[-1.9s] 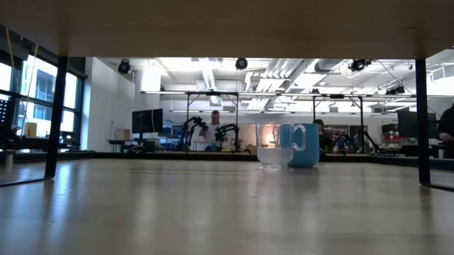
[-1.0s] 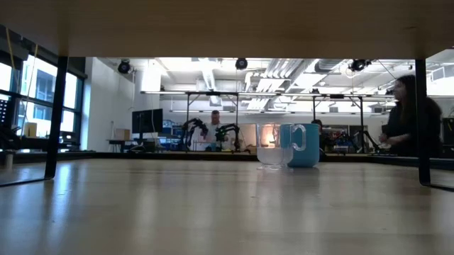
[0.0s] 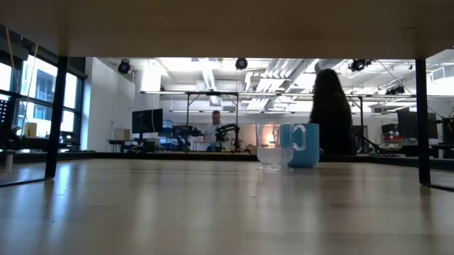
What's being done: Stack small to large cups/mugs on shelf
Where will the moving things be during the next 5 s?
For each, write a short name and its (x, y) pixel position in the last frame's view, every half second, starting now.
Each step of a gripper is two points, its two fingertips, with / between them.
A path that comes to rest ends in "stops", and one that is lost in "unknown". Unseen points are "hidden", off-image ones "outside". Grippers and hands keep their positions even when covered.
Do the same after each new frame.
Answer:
black robot gripper: outside outside outside (309, 81)/(312, 84) (302, 106)/(306, 108) (300, 114)/(304, 116) (301, 118)/(305, 121) (304, 123)/(308, 125) (306, 128)/(311, 130) (311, 129)/(315, 130) (313, 129)/(317, 129)

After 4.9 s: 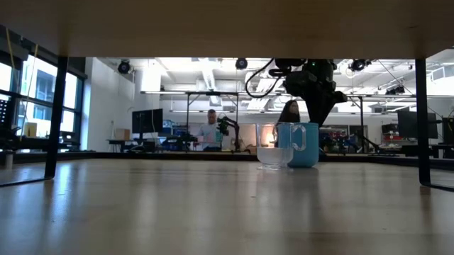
blue mug: (299, 145) (299, 144) (299, 144) (300, 143) (305, 140) (316, 142) (321, 144) stops
black robot gripper: (314, 130)/(318, 130) (310, 124)/(312, 126) (301, 113)/(304, 115) (290, 110)/(295, 112) (288, 123)/(293, 125) (286, 127)/(292, 129) (287, 126)/(294, 128) (290, 126)/(295, 127) (290, 127)/(293, 129) (288, 130)/(292, 132) (291, 132)/(295, 134)

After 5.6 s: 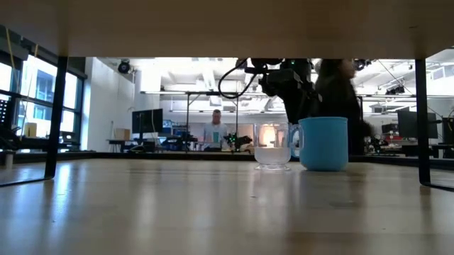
blue mug: (322, 144) (323, 144) (331, 141) (323, 140) (316, 139) (309, 137) (322, 140) (319, 143) stops
black robot gripper: (293, 132)/(296, 134) (293, 135)/(295, 136) (298, 136)/(300, 137) (291, 133)/(293, 134) (283, 131)/(285, 131) (276, 125)/(278, 126) (289, 129)/(291, 130) (287, 130)/(289, 130) (284, 130)/(286, 131) (283, 130)/(286, 131) (287, 130)/(290, 131)

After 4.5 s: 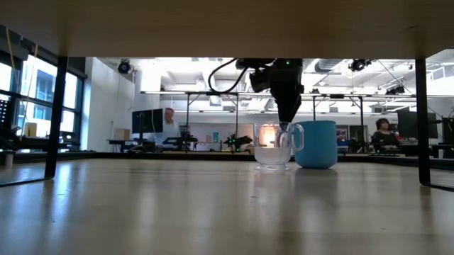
black robot gripper: (283, 130)/(286, 131) (287, 130)/(290, 131) (291, 130)/(294, 130) (303, 118)/(306, 120) (307, 119)/(310, 121) (301, 121)/(305, 124) (299, 125)/(302, 127) (297, 131)/(299, 132) (301, 131)/(303, 132) (305, 131)/(307, 131) (308, 130)/(311, 131)

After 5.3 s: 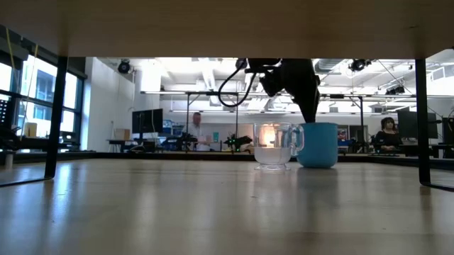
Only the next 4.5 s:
blue mug: (316, 145) (313, 145) (312, 145) (309, 145) (308, 145) (310, 145) (310, 145) (307, 145) (312, 144) (318, 131)
black robot gripper: (311, 130)/(313, 131) (298, 132)/(300, 133) (291, 133)/(294, 134) (296, 133)/(299, 133) (303, 132)/(305, 133) (304, 132)/(306, 133) (300, 132)/(303, 133) (302, 132)/(304, 133) (308, 128)/(310, 128) (314, 114)/(316, 114)

